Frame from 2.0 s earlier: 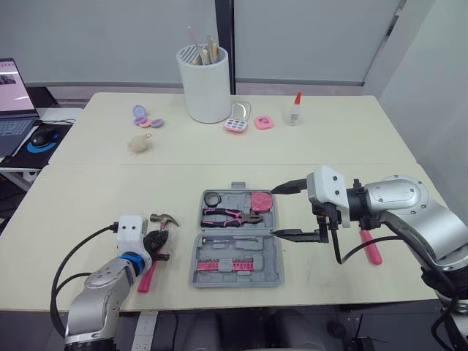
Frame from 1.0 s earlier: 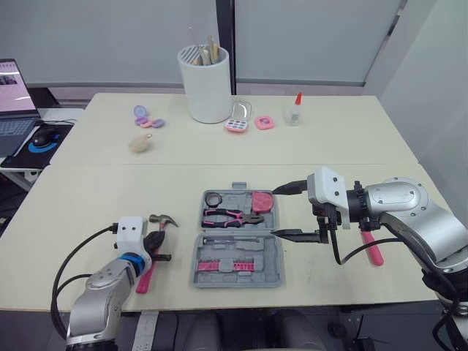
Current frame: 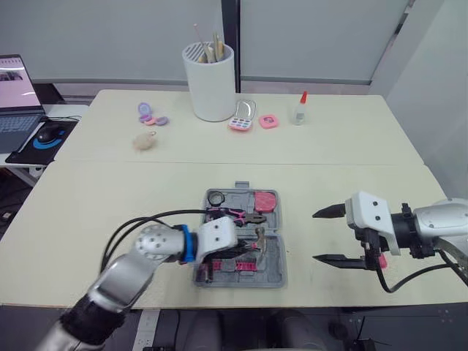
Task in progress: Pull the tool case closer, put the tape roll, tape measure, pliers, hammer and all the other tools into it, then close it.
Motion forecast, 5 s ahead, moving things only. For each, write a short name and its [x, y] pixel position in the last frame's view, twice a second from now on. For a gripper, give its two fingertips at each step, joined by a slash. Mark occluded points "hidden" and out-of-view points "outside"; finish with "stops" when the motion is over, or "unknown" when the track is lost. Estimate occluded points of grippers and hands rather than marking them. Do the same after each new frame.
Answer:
pink-handled hammer: [228, 249] [234, 251] [240, 254] stops
left gripper: [249, 243]/[252, 247] [252, 247]/[254, 252] [254, 251]/[256, 256] [258, 248]/[261, 260] [242, 224]/[244, 259] [239, 234]/[240, 256] [237, 244]/[237, 252] [231, 250]/[232, 253] [196, 254]/[201, 259] [124, 257]/[140, 267] [101, 264]/[126, 277]
right gripper: [312, 216]/[312, 257] [313, 220]/[313, 261] [315, 224]/[314, 266] [315, 224]/[314, 266] [316, 222]/[316, 263] [315, 221]/[315, 262] [314, 219]/[314, 260] [314, 218]/[314, 259] [341, 220]/[335, 257] [407, 226]/[389, 254] [427, 231]/[408, 258]

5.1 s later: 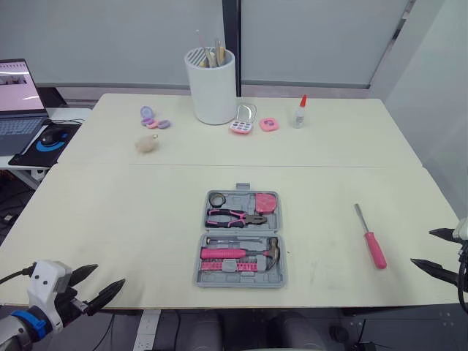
pink-handled screwdriver: [370, 239] [370, 239] [370, 239] [373, 238] [349, 235] [317, 245] [316, 244] [315, 243] [315, 243] [316, 241] [332, 248]
left gripper: [99, 265]/[126, 279] [192, 216]/[202, 253] [215, 219]/[222, 262] [221, 223]/[226, 266] [223, 222]/[227, 265] [224, 223]/[228, 267] [224, 222]/[229, 267] [222, 229]/[229, 273] [224, 238]/[230, 283] [229, 233]/[236, 279] [234, 226]/[240, 271]
right gripper: [429, 232]/[410, 259] [390, 223]/[366, 239] [383, 230]/[358, 239] [375, 235]/[367, 238] [350, 232]/[341, 233] [320, 241]/[312, 242] [324, 226]/[313, 235] [331, 212]/[312, 228] [329, 228]/[306, 233] [323, 235]/[308, 237] [333, 243]/[329, 249]

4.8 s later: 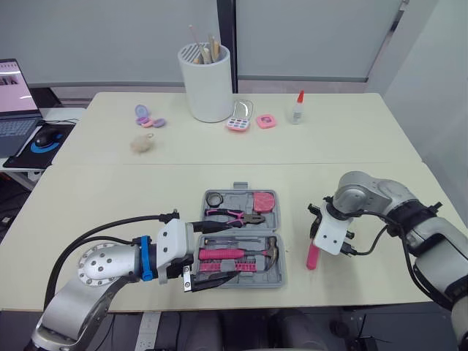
pink-handled screwdriver: [317, 240] [356, 261] [325, 234] [320, 235] [318, 235] [317, 228] [316, 221] [288, 246] [256, 271] [237, 276] [233, 277]
left gripper: [233, 226]/[240, 271] [235, 225]/[241, 271] [234, 226]/[241, 271] [231, 228]/[238, 273] [230, 226]/[236, 271] [217, 226]/[225, 269] [205, 225]/[213, 267] [181, 245]/[187, 288] [163, 263]/[165, 310] [162, 267]/[162, 316] [167, 256]/[170, 303]
right gripper: [320, 236]/[312, 237] [352, 254]/[355, 267] [328, 230]/[321, 235] [321, 230]/[309, 237] [324, 221]/[304, 239] [321, 219]/[307, 232] [318, 217]/[310, 225] [289, 243]/[286, 251] [257, 268]/[256, 277] [238, 273]/[238, 282] [234, 274]/[233, 282]

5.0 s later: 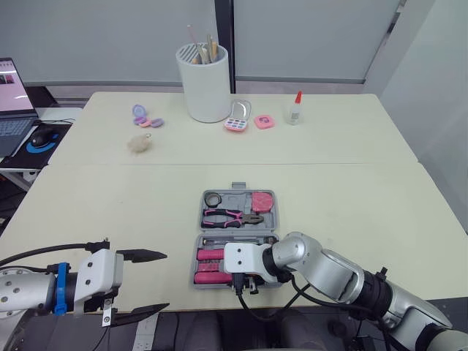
pink-handled hammer: [241, 253] [241, 253] [241, 253] [241, 253] [241, 253] [241, 254] [241, 255] [240, 262] [239, 266] stops
pink-handled screwdriver: [233, 277] [233, 277] [233, 277] [233, 277] [233, 277] [234, 278] [236, 280] [236, 288] [234, 292] stops
grey tool case: [239, 239] [239, 239] [239, 239] [239, 239] [239, 239] [239, 240] [240, 241] [240, 248] [239, 252] stops
black tape roll: [214, 199] [214, 199] [214, 199] [214, 199] [214, 199] [214, 200] [214, 201] [212, 206] stops
pink tape measure: [263, 202] [263, 202] [263, 202] [263, 202] [263, 202] [263, 202] [263, 203] [263, 208] stops
black and pink pliers: [233, 218] [233, 218] [233, 218] [233, 218] [233, 218] [233, 219] [233, 220] [233, 226] [231, 229] stops
left gripper: [167, 256]/[170, 303] [170, 257]/[173, 303] [164, 248]/[172, 290] [168, 239]/[176, 269] [186, 230]/[188, 237] [197, 230]/[197, 232] [205, 232]/[205, 234] [205, 239]/[205, 240] [204, 242]/[204, 244] [203, 243]/[203, 245] [211, 253]/[211, 255]
right gripper: [234, 274]/[233, 282] [221, 254]/[221, 271] [222, 260]/[222, 268] [239, 254]/[239, 256] [279, 230]/[279, 232] [282, 228]/[282, 230] [276, 230]/[276, 233] [274, 237]/[274, 239] [274, 240]/[274, 242] [273, 241]/[273, 243] [279, 242]/[279, 245]

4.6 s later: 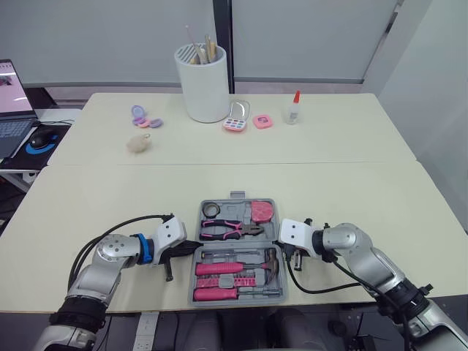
pink-handled screwdriver: [234, 292] [234, 293] [234, 293] [234, 294] [234, 294] [234, 294] [233, 295] [232, 297] [231, 300] [231, 303] [231, 304]
grey tool case: [238, 252] [239, 253] [239, 253] [239, 253] [239, 253] [239, 253] [237, 253] [234, 253] [232, 256] [232, 260] [232, 264]
black tape roll: [211, 210] [211, 210] [211, 210] [211, 210] [211, 210] [211, 210] [207, 210] [201, 211] [196, 216] [194, 223] [194, 230]
pink tape measure: [263, 211] [263, 211] [263, 211] [263, 211] [263, 211] [263, 211] [261, 210] [258, 209] [258, 213] [259, 218] [261, 224]
black and pink pliers: [231, 230] [231, 230] [231, 230] [231, 230] [231, 230] [231, 230] [228, 231] [225, 232] [222, 235] [220, 239] [220, 242]
left gripper: [203, 243]/[203, 245] [213, 256]/[213, 258] [223, 268]/[223, 270] [233, 280]/[233, 283] [234, 280]/[234, 283] [234, 281]/[234, 284] [233, 282]/[233, 285] [232, 284]/[232, 287] [222, 290]/[222, 292] [210, 296]/[210, 299] [194, 297]/[194, 300]
right gripper: [273, 241]/[273, 243] [281, 243]/[280, 245] [288, 244]/[287, 246] [295, 246]/[294, 248] [278, 231]/[277, 231] [262, 216]/[260, 214] [253, 213]/[249, 215] [246, 212]/[240, 220] [246, 206]/[239, 225] [248, 200]/[242, 227] [251, 206]/[247, 236]

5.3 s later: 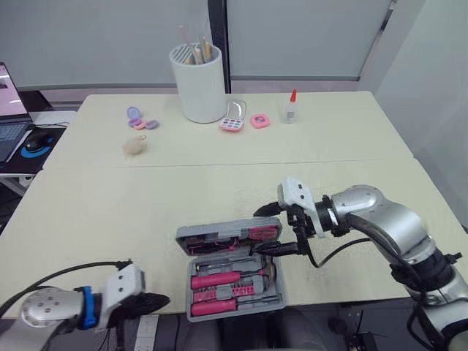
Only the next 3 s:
grey tool case: [232, 268] [235, 284] [235, 284] [237, 282] [238, 279] stops
left gripper: [170, 298]/[170, 301] [157, 286]/[157, 289] [186, 278]/[186, 280] [192, 270]/[192, 273] [192, 268]/[192, 271] [194, 266]/[194, 269] [180, 266]/[180, 268]
right gripper: [253, 215]/[252, 249] [290, 247]/[302, 295] [296, 263]/[299, 279] [286, 278]/[286, 283] [285, 275]/[285, 280] [285, 272]/[285, 277] [299, 260]/[299, 263]

